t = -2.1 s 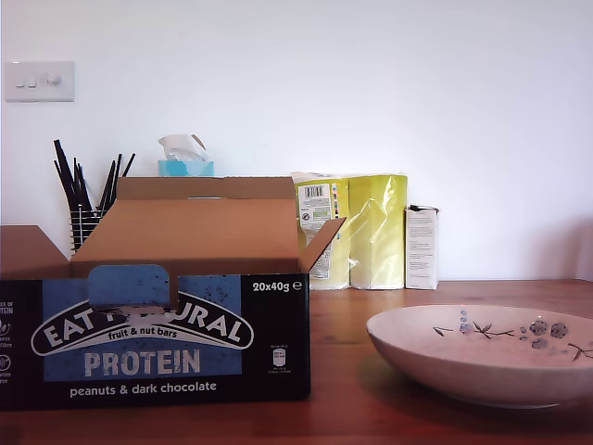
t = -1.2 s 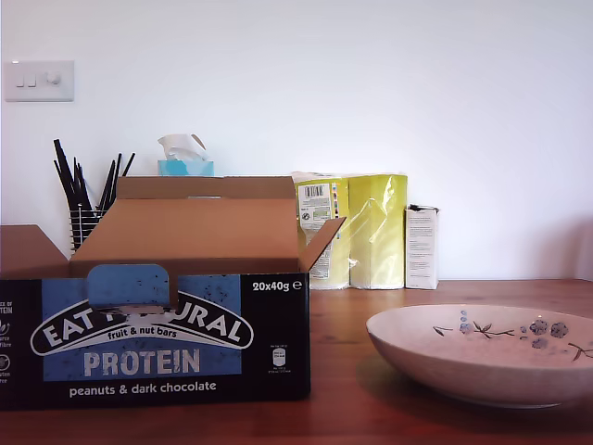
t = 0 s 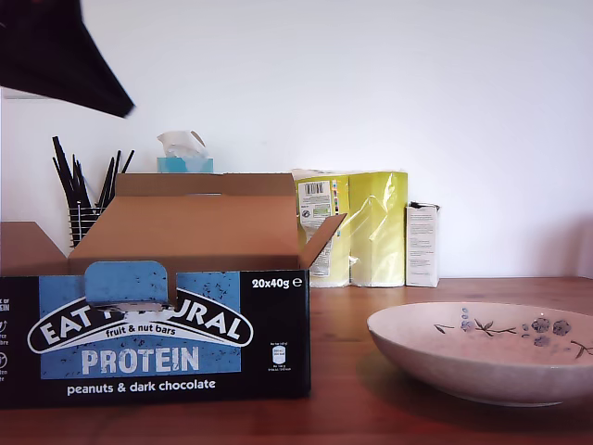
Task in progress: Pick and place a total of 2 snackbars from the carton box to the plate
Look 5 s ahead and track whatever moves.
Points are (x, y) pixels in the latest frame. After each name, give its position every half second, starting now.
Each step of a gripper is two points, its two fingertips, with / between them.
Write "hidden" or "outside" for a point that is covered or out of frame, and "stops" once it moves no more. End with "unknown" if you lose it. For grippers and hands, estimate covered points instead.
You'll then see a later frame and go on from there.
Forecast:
blue wrapped snack bar: hidden hidden hidden hidden hidden hidden hidden hidden hidden (137, 280) (151, 189)
black robot gripper: (123, 116)/(132, 107) (145, 167)/(158, 160) (122, 235)/(178, 228) (118, 293)/(176, 289) (121, 316)/(177, 312) (122, 333)/(177, 329) (119, 345)/(173, 342) (120, 353)/(166, 351) (121, 331)/(162, 328) (122, 289)/(161, 284) (137, 186)/(178, 182)

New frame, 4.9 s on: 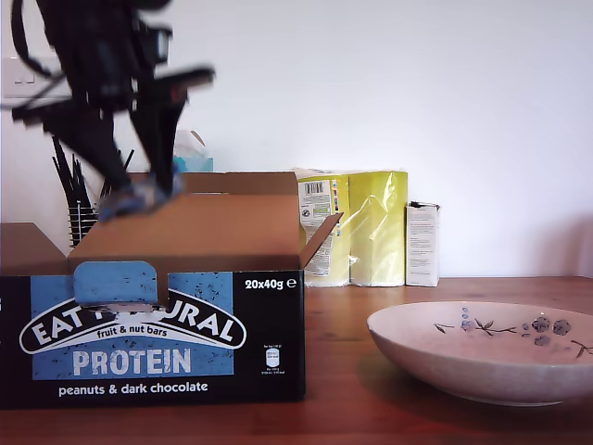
blue wrapped snack bar: (140, 196) (251, 131) (377, 125) (436, 195) (488, 274) (534, 344) stops
black robot gripper: (126, 192)/(168, 189) (234, 130)/(271, 117) (360, 127)/(398, 108) (417, 185)/(464, 170) (467, 250)/(524, 240) (508, 301)/(572, 295) (478, 220)/(516, 216) (447, 139)/(459, 136) (367, 118)/(374, 113) (253, 156)/(261, 151) (213, 169)/(222, 165)

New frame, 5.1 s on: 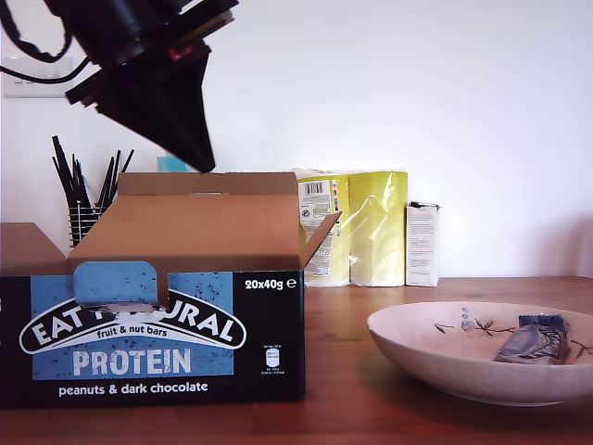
black robot gripper: (204, 172)/(213, 168) (165, 193)/(181, 189) (157, 228)/(188, 223) (149, 263)/(195, 256) (152, 313)/(206, 305) (154, 341)/(208, 333) (154, 352)/(207, 345) (156, 361)/(203, 355) (159, 346)/(200, 340) (161, 278)/(203, 273) (199, 164)/(241, 158)

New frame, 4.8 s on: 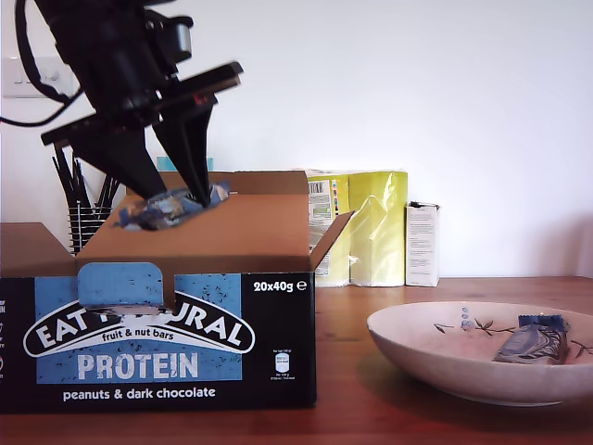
blue wrapped snack bar: (172, 207) (270, 101) (364, 68) (455, 145) (479, 220) (460, 292) (469, 338) stops
black robot gripper: (161, 205)/(205, 204) (255, 102)/(296, 90) (349, 72)/(390, 56) (440, 144)/(481, 138) (466, 215)/(507, 217) (448, 286)/(488, 295) (451, 269)/(488, 271) (449, 167)/(460, 164) (357, 141)/(364, 137) (227, 121)/(234, 114) (97, 100)/(103, 92)

